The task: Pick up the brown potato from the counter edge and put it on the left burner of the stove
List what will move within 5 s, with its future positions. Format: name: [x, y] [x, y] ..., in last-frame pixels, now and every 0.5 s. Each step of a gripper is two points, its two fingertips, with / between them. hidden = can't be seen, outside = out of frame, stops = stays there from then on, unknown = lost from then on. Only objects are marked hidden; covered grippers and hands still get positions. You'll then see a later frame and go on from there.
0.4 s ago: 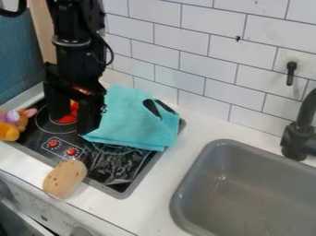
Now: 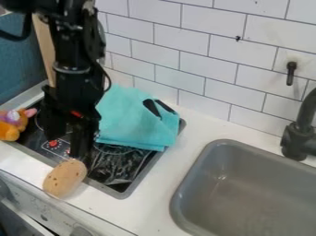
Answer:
brown potato: [65, 179] [65, 180] [66, 180] [61, 173] [49, 138] [57, 122] [60, 118] stops
black robot gripper: [53, 139]/[79, 158] [54, 156]/[78, 175] [55, 173]/[77, 191] [50, 174]/[72, 190] [38, 142]/[62, 152] [44, 125]/[69, 135] [47, 120]/[72, 131] [45, 119]/[74, 131] [34, 119]/[68, 130] [19, 118]/[53, 125] [13, 110]/[47, 117]

